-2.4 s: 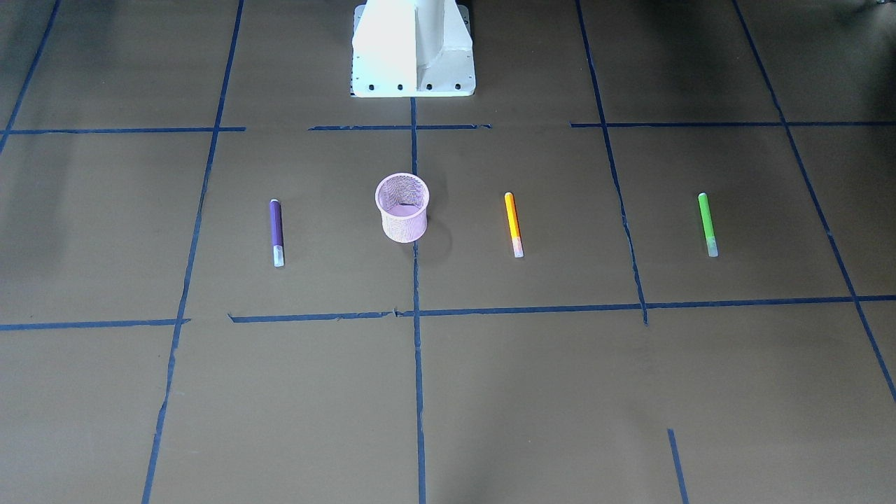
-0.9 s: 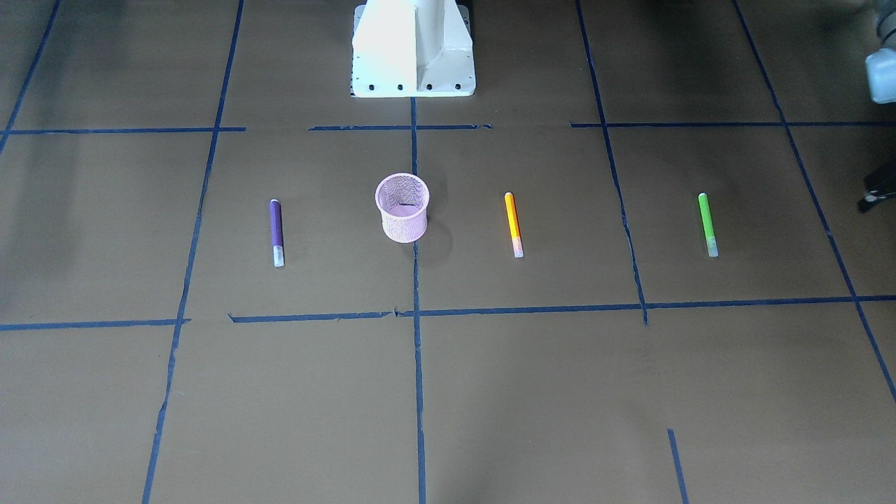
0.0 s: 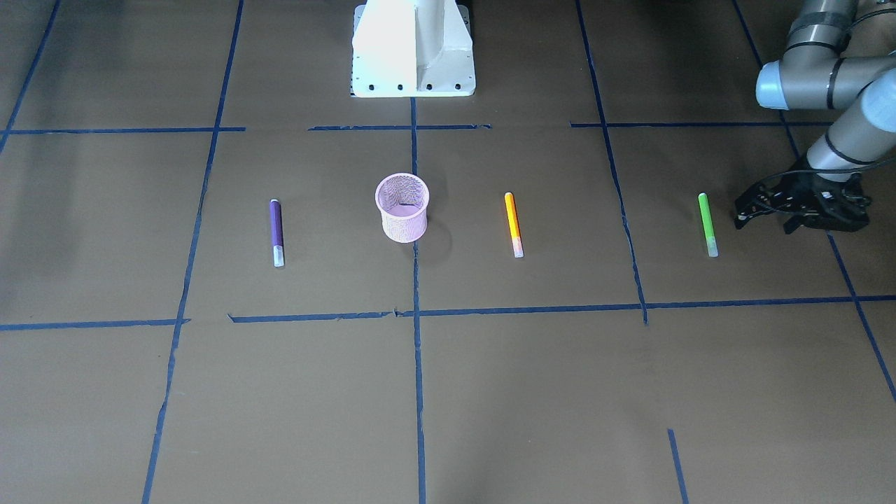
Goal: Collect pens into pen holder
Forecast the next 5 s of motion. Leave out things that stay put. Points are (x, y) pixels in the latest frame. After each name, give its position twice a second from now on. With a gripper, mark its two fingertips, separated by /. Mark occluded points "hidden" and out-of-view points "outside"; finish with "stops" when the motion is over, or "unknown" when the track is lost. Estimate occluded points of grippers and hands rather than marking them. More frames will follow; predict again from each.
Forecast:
green highlighter pen: (707, 224) (707, 224) (707, 224) (705, 226) (700, 231) (696, 235) (647, 234) (557, 227) (464, 206) (414, 205) (390, 205)
robot's left gripper: (782, 231)/(736, 226) (738, 236)/(694, 231) (723, 239)/(694, 235) (714, 240)/(702, 238) (712, 241)/(703, 240) (696, 249)/(687, 246) (639, 253)/(628, 249) (517, 235)/(507, 232) (428, 209)/(417, 207) (391, 220)/(380, 218) (389, 216)/(379, 214)

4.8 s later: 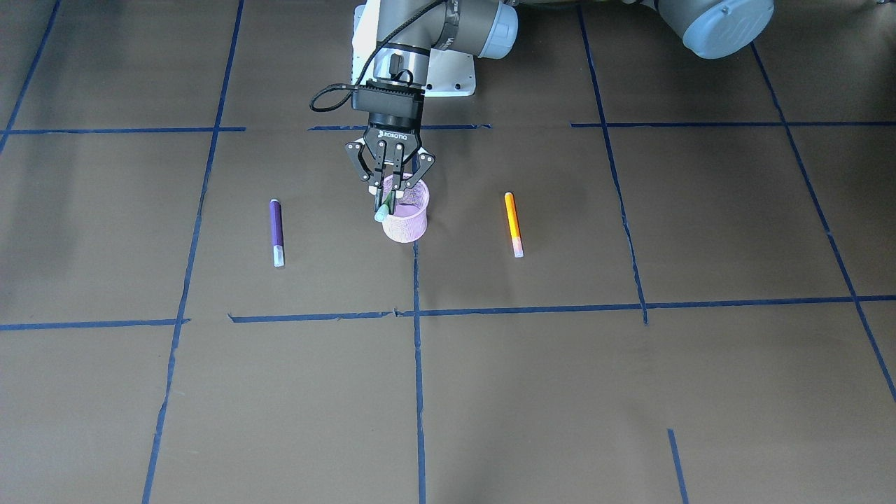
green highlighter pen: (386, 204) (394, 205) (402, 205) stops
robot's left gripper: (389, 218)/(378, 216) (390, 216)/(379, 214) (408, 212)/(360, 203) (443, 201)/(390, 192) (521, 202)/(469, 192) (564, 201)/(511, 191) stops

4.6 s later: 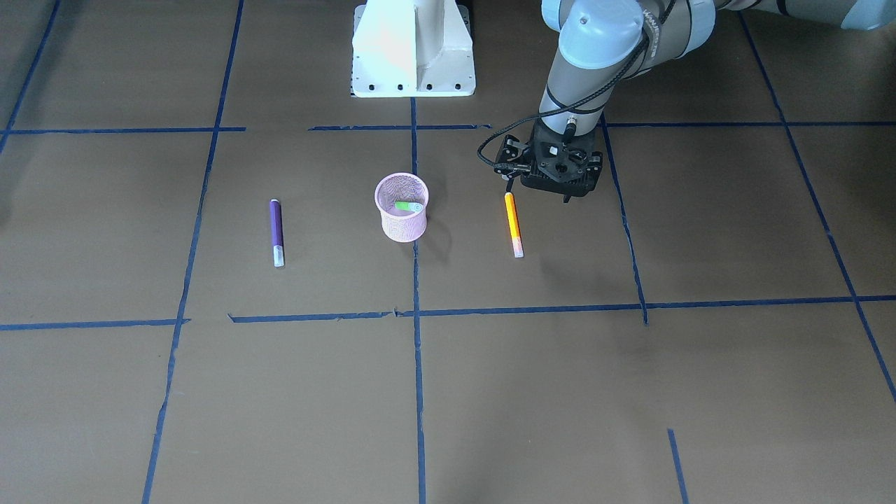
yellow highlighter pen: hidden hidden hidden hidden (186, 262) (252, 241) (369, 205) (388, 195) (392, 188) stops
robot's right gripper: outside outside outside outside (135, 275)/(123, 281) (289, 255)/(278, 260) (386, 206)/(376, 209) (413, 172)/(404, 175) (408, 173)/(398, 176) (403, 178)/(394, 181) (402, 188)/(392, 191)

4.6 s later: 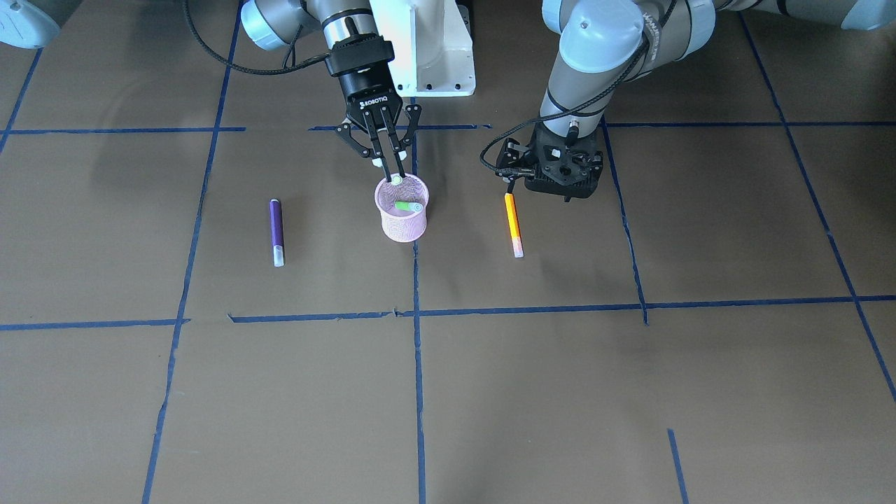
yellow highlighter pen: (396, 181) (398, 190) (401, 200) (403, 209) stops
orange highlighter pen: (514, 224) (514, 224) (514, 224) (514, 224) (514, 224) (514, 224) (514, 224) (514, 224) (514, 224) (511, 223) (494, 217)
robot's left gripper: (562, 200)/(510, 193) (562, 200)/(510, 193) (562, 200)/(510, 193) (556, 196)/(505, 192) (550, 208)/(501, 207) (534, 230)/(497, 231) (532, 235)/(501, 237) (530, 238)/(505, 239) (526, 239)/(508, 240) (517, 237)/(509, 238) (500, 231)/(491, 230)
robot's right gripper: (403, 180)/(393, 183) (404, 188)/(390, 191) (424, 172)/(374, 188) (399, 177)/(343, 192) (333, 187)/(275, 196) (295, 188)/(236, 197) stops

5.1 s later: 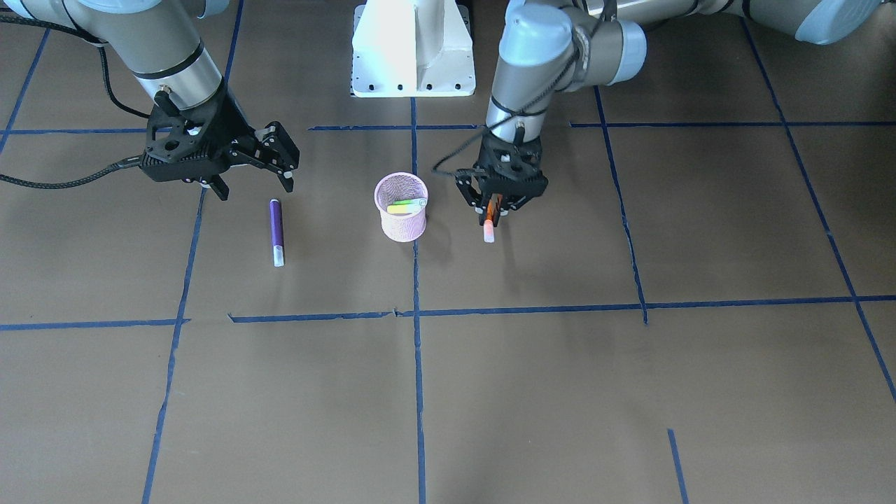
orange highlighter pen: (490, 216) (448, 203) (406, 191) (385, 190) (379, 197) (383, 199) (389, 201) stops
robot's left gripper: (492, 227)/(483, 227) (440, 210)/(430, 207) (402, 199)/(392, 197) (378, 206)/(368, 202) (381, 216)/(372, 212) (382, 214)/(354, 201) (395, 213)/(344, 189) (436, 206)/(383, 188) (508, 181)/(452, 174) (539, 167)/(484, 161) (540, 165)/(485, 159)
robot's right gripper: (289, 188)/(229, 197) (290, 188)/(230, 197) (289, 188)/(230, 197) (289, 189)/(229, 197) (289, 190)/(229, 198) (290, 190)/(230, 198) (291, 190)/(231, 198) (297, 189)/(238, 197) (305, 193)/(249, 199) (303, 215)/(250, 221) (305, 241)/(259, 249)

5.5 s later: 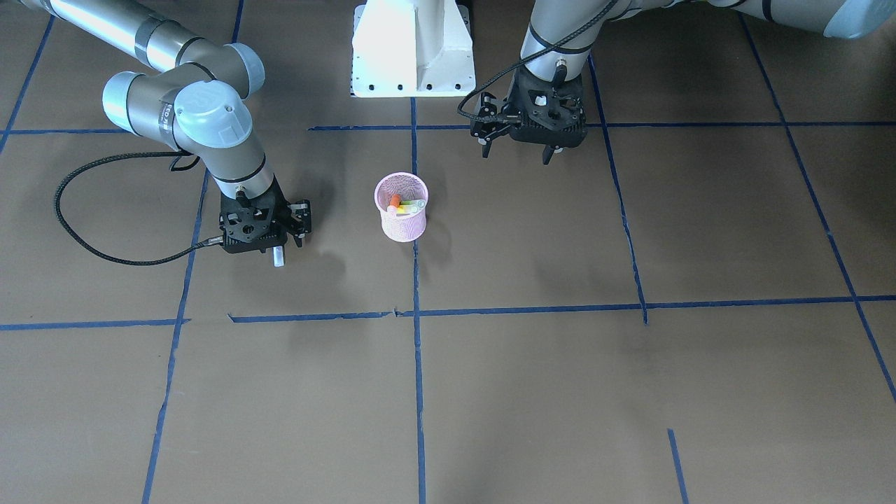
purple highlighter pen: (277, 232) (277, 232) (279, 231) (284, 226) (289, 222) (306, 216) (332, 208) (358, 201) (376, 197) (385, 195) (391, 195)
robot's right gripper: (301, 245)/(265, 251) (296, 245)/(266, 250) (289, 246)/(270, 249) (282, 246)/(273, 247) (291, 236)/(281, 238) (320, 225)/(310, 226) (357, 207)/(348, 208) (371, 197)/(361, 198) (378, 204)/(368, 205) (393, 195)/(373, 197) (410, 179)/(362, 184)

